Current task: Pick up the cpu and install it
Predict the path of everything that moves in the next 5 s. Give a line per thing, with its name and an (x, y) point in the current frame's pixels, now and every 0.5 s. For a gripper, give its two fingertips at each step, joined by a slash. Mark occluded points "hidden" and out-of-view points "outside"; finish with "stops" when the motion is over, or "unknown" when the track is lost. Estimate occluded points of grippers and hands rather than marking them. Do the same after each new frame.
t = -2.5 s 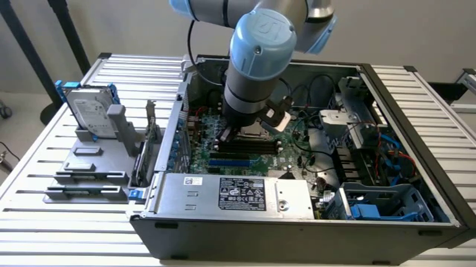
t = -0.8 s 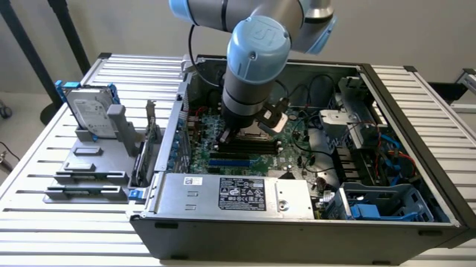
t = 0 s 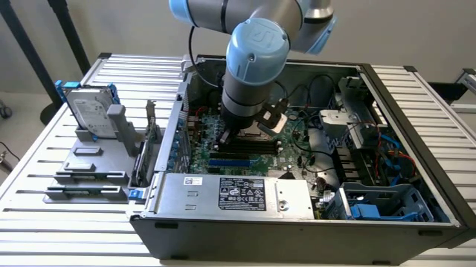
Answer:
gripper: (233, 136)/(233, 135) (232, 136)/(233, 136) (232, 136)/(232, 136) (232, 133)/(233, 133) (232, 127)/(232, 127) (232, 122)/(232, 122) (231, 118)/(231, 118) (230, 116)/(230, 116) (229, 114)/(230, 114) stops

